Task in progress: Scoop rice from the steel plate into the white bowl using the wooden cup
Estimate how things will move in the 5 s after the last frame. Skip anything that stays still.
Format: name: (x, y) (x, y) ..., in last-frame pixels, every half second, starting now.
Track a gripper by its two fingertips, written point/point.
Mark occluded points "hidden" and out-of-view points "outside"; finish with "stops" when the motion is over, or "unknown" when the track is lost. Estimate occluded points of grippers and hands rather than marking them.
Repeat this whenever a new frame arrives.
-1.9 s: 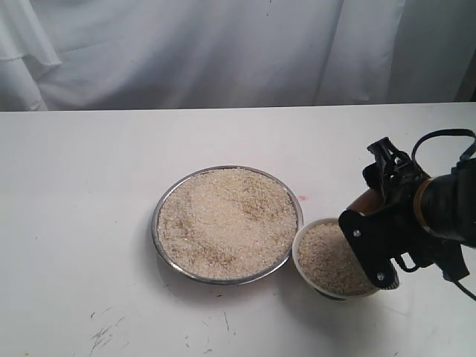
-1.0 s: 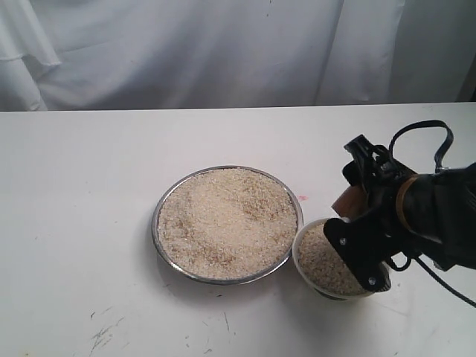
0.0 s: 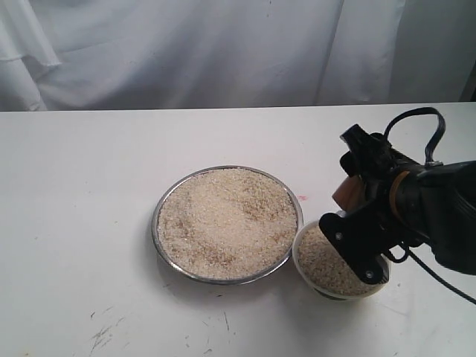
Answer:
wooden cup: (356, 196) (354, 166) (299, 138) (238, 178) (231, 196) (235, 211) (235, 224) (231, 234) (227, 236) (216, 234) (209, 229)
robot's right gripper: (398, 205)/(360, 160) (374, 199)/(367, 140) (305, 156)/(315, 97) (247, 179)/(237, 130) (266, 197)/(249, 152) (263, 213)/(243, 168) (267, 221)/(244, 176) (265, 231)/(243, 186) (259, 236)/(237, 191) (244, 240)/(226, 194) (233, 240)/(221, 193)

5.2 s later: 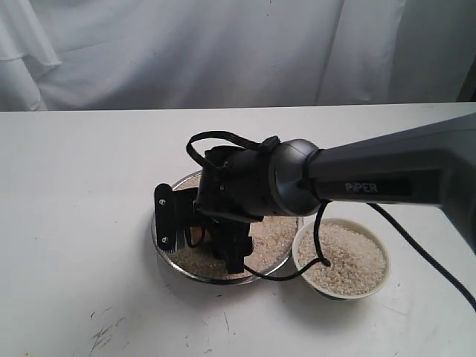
wooden cup: (207, 225) (205, 208) (257, 203) (309, 198) (358, 207) (384, 227) (382, 231) (377, 227) (373, 216) (369, 206) (371, 202)
robot's right gripper: (229, 240)/(224, 192) (216, 231)/(224, 185) (245, 208)/(261, 161) (296, 199)/(316, 146) (366, 231)/(387, 173) (406, 251)/(420, 190) (409, 257)/(412, 196) (409, 244)/(404, 183) (406, 242)/(394, 184) (401, 232)/(385, 174) (408, 226)/(386, 170)

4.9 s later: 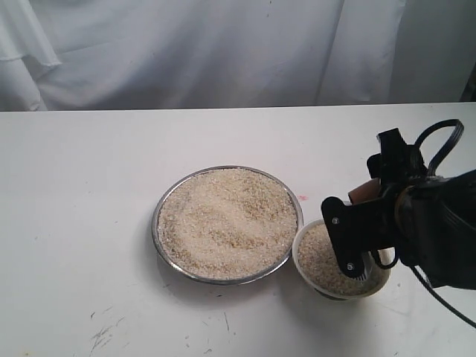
wooden cup: (372, 203) (369, 197) (368, 191) (370, 193) (376, 185) (391, 139) (408, 100) (431, 92) (426, 80) (408, 97) (391, 126)
robot's right gripper: (409, 227)/(389, 171) (409, 214)/(381, 161) (409, 203)/(376, 153) (412, 205)/(380, 154) (403, 219)/(397, 157) (385, 179)/(430, 132) (375, 117)/(431, 91) (402, 109)/(461, 90) (384, 97)/(438, 82) (388, 117)/(433, 103) (350, 158)/(384, 140)

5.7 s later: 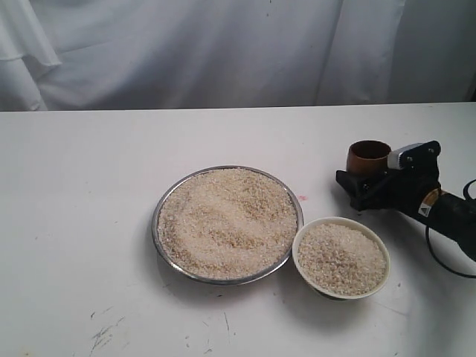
robot's right gripper: (340, 176)/(370, 163) (343, 169)/(375, 162) (341, 166)/(374, 159) (348, 115)/(384, 107) (399, 19)/(400, 19) outside outside outside outside outside outside

